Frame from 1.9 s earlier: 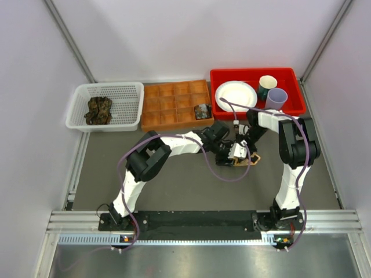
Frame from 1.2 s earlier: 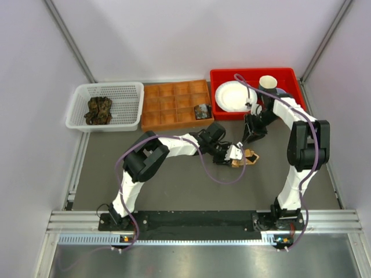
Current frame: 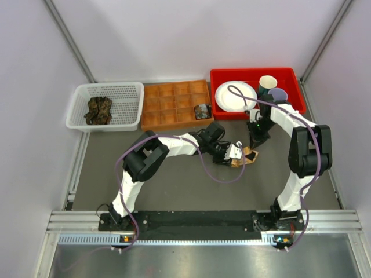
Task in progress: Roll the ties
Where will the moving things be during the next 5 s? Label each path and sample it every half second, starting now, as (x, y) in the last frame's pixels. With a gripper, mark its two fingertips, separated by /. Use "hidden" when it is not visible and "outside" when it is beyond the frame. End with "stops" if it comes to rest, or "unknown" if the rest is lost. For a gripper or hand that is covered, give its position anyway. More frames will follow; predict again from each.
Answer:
robot's left gripper: (232, 159)/(230, 165) (232, 159)/(230, 165) (228, 155)/(228, 161) (227, 153)/(228, 159) (229, 154)/(228, 160) (229, 155)/(228, 161) (229, 155)/(228, 161) (231, 152)/(230, 164) (233, 151)/(233, 163) (237, 155)/(237, 161) (233, 155)/(233, 161)
robot's right gripper: (251, 149)/(251, 149) (253, 154)/(253, 154) (253, 156)/(253, 156) (252, 156)/(252, 156) (248, 150)/(254, 149) (236, 153)/(241, 154) (234, 154)/(234, 154) (236, 157)/(236, 157) (240, 160)/(240, 160) (241, 160)/(241, 160) (241, 154)/(247, 157)

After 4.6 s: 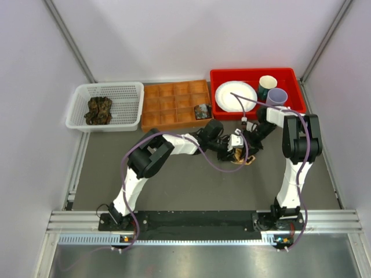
robot's right gripper: (242, 159)/(242, 159) (240, 150)/(247, 153) (236, 155)/(238, 157) (239, 158)/(239, 158) (243, 160)/(243, 160) (247, 154)/(260, 159) (239, 156)/(249, 165) (238, 155)/(244, 161) (239, 154)/(249, 159) (239, 152)/(249, 156) (239, 154)/(247, 159)

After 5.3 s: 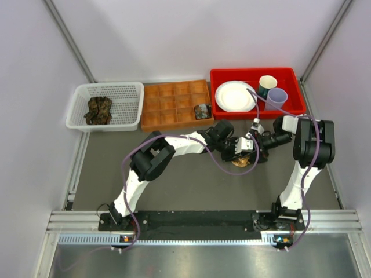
orange patterned tie: (241, 159) (241, 159) (240, 158) (239, 158) (236, 158) (230, 157) (228, 152) (227, 142) (223, 129) (218, 128) (217, 129)
robot's left gripper: (238, 157)/(238, 162) (238, 157)/(238, 162) (237, 156)/(237, 162) (229, 151)/(229, 168) (221, 153)/(222, 171) (229, 148)/(229, 166) (230, 152)/(230, 159) (213, 134)/(216, 151) (193, 119)/(200, 121) (211, 128)/(214, 123) (218, 130)/(219, 127)
robot's right gripper: (240, 158)/(248, 164) (240, 157)/(248, 163) (243, 158)/(243, 158) (243, 158)/(243, 158) (239, 157)/(239, 157) (233, 156)/(233, 156) (231, 152)/(231, 152) (230, 138)/(230, 138) (227, 126)/(227, 126) (221, 128)/(221, 128) (220, 128)/(220, 128)

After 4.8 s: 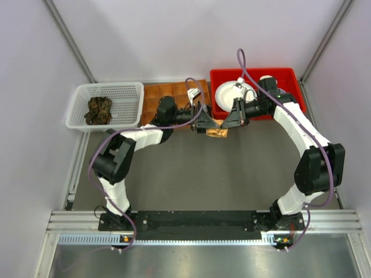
orange patterned tie: (217, 129) (217, 129) (215, 128) (206, 124) (189, 114) (184, 112) (186, 114) stops
robot's left gripper: (217, 130)/(219, 126) (219, 130)/(219, 127) (218, 130)/(218, 127) (206, 126)/(208, 124) (179, 101)/(185, 100) (181, 111)/(188, 110) (184, 116)/(191, 116) (182, 118)/(193, 117) (179, 115)/(194, 114) (170, 102)/(188, 104) (142, 100)/(161, 103)
robot's right gripper: (220, 128)/(220, 128) (221, 128)/(221, 128) (220, 129)/(222, 129) (218, 128)/(228, 127) (227, 126)/(240, 124) (233, 127)/(247, 126) (232, 129)/(247, 128) (233, 127)/(247, 126) (232, 127)/(246, 126) (235, 114)/(250, 111) (250, 117)/(266, 116)

